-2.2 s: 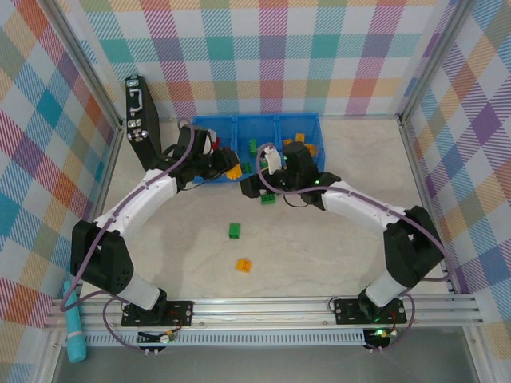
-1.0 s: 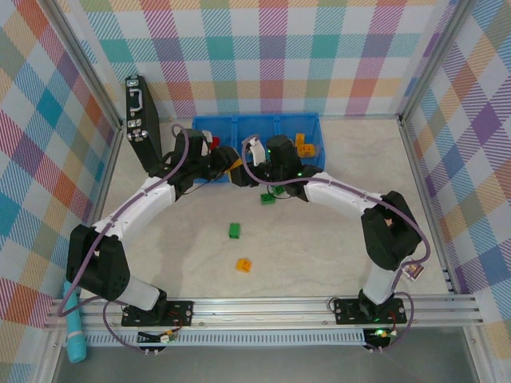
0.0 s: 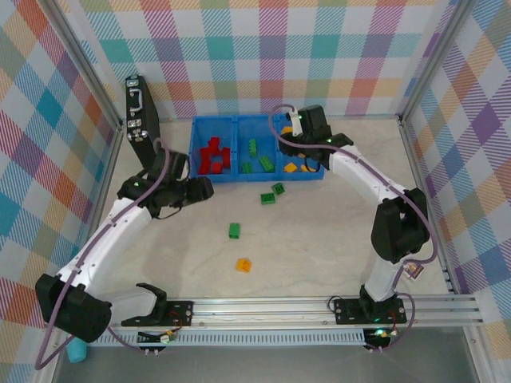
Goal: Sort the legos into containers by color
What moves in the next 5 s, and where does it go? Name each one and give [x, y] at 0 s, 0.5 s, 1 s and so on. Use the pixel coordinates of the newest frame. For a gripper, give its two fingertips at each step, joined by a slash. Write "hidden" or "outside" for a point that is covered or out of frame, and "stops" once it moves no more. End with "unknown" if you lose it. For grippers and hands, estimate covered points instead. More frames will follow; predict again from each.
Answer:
orange rounded lego brick: [287, 132] hidden [288, 160] [288, 160] [288, 160] [288, 160] hidden [288, 160] stops
orange square lego brick: [244, 265] [244, 265] [244, 265] hidden hidden hidden hidden hidden [288, 150] stops
robot's left gripper: [192, 195]/[208, 190] [216, 241]/[234, 244] [229, 256]/[247, 259] [232, 263]/[249, 266] [236, 267]/[246, 269] [265, 225]/[274, 226] [285, 179]/[294, 181] [289, 142]/[298, 144] [287, 137]/[296, 139] [283, 131]/[297, 133] [216, 86]/[240, 91]
robot's right gripper: [282, 143]/[290, 141] [289, 149]/[299, 147] [288, 150]/[308, 146] [288, 141]/[309, 136] [291, 138]/[313, 133] [301, 148]/[324, 143] [315, 147]/[341, 141] [323, 162]/[350, 157] [315, 189]/[339, 188] [306, 195]/[328, 195] [287, 197]/[308, 196]

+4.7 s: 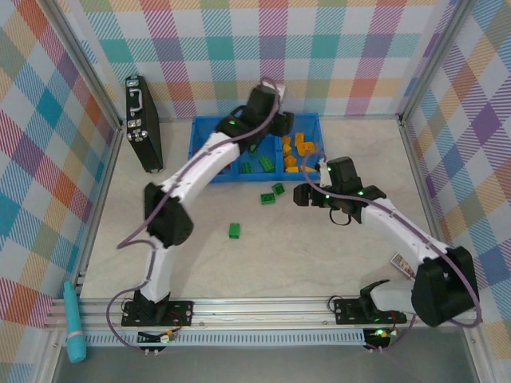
green square lego brick: [278, 189] hidden hidden hidden hidden [266, 144] [259, 146] [253, 147] [252, 150] [251, 156] [251, 159]
robot's left gripper: [269, 113]/[287, 117] [199, 104]/[224, 109] [170, 115]/[196, 120] [168, 125]/[194, 130] [167, 126]/[193, 132] [161, 136]/[188, 142] [160, 140]/[189, 147] [174, 141]/[202, 151] [176, 142]/[203, 152] [176, 143]/[204, 153] [173, 147]/[203, 159]
robot's right gripper: [296, 195]/[318, 195] [280, 193]/[301, 191] [272, 193]/[292, 190] [272, 191]/[287, 189] [277, 192]/[284, 191] [274, 172]/[281, 171] [257, 151]/[265, 148] [252, 151]/[263, 147] [248, 162]/[261, 155] [258, 199]/[271, 187] [259, 210]/[272, 198]

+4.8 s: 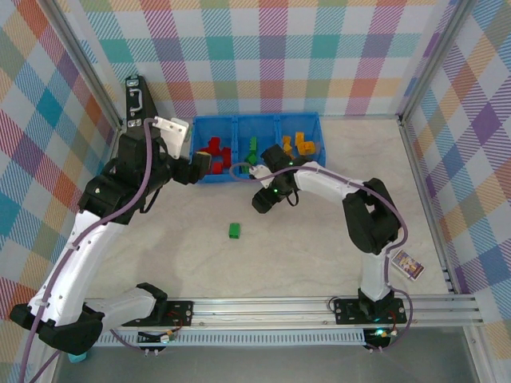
green lego brick: [234, 231] [234, 231] [234, 231] [234, 231] [234, 231] [234, 231] [234, 231] hidden hidden [242, 224] [242, 224]
robot's left gripper: [175, 144]/[203, 154] [173, 150]/[203, 162] [172, 150]/[203, 162] [171, 151]/[202, 163] [172, 184]/[198, 194] [194, 218]/[213, 222] [212, 229]/[231, 232] [218, 232]/[236, 235] [230, 225]/[246, 227] [234, 222]/[250, 224] [234, 222]/[250, 224]
robot's right gripper: [259, 207]/[272, 195] [256, 208]/[269, 196] [260, 208]/[267, 201] [262, 205]/[267, 200] [249, 154]/[255, 148] [255, 158]/[262, 154] [253, 158]/[262, 152] [253, 156]/[263, 149] [253, 142]/[264, 134] [256, 150]/[266, 142] [261, 147]/[273, 139]

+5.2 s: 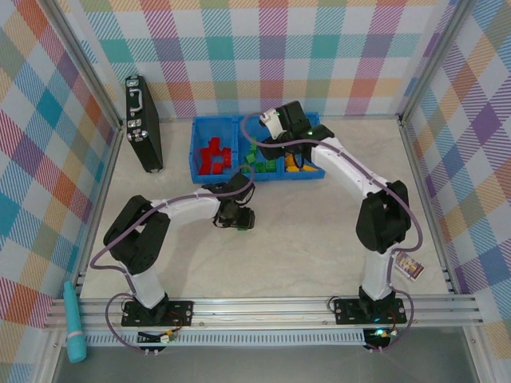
green lego brick: [242, 224] hidden hidden hidden hidden [257, 152] stops
robot's left gripper: [237, 223]/[249, 224] [240, 216]/[248, 218] [255, 165]/[263, 167] [251, 146]/[259, 147] [249, 145]/[261, 146] [215, 118]/[236, 121] [153, 188]/[179, 186] [159, 196]/[184, 191] [164, 188]/[190, 186] stops
robot's right gripper: [265, 148]/[277, 139] [290, 151]/[305, 144] [310, 166]/[330, 160] [309, 175]/[338, 168] [307, 174]/[336, 166] [318, 171]/[346, 166] [314, 176]/[341, 171] [323, 191]/[351, 187] [334, 192]/[362, 190] [337, 186]/[363, 185] [336, 185]/[361, 184]

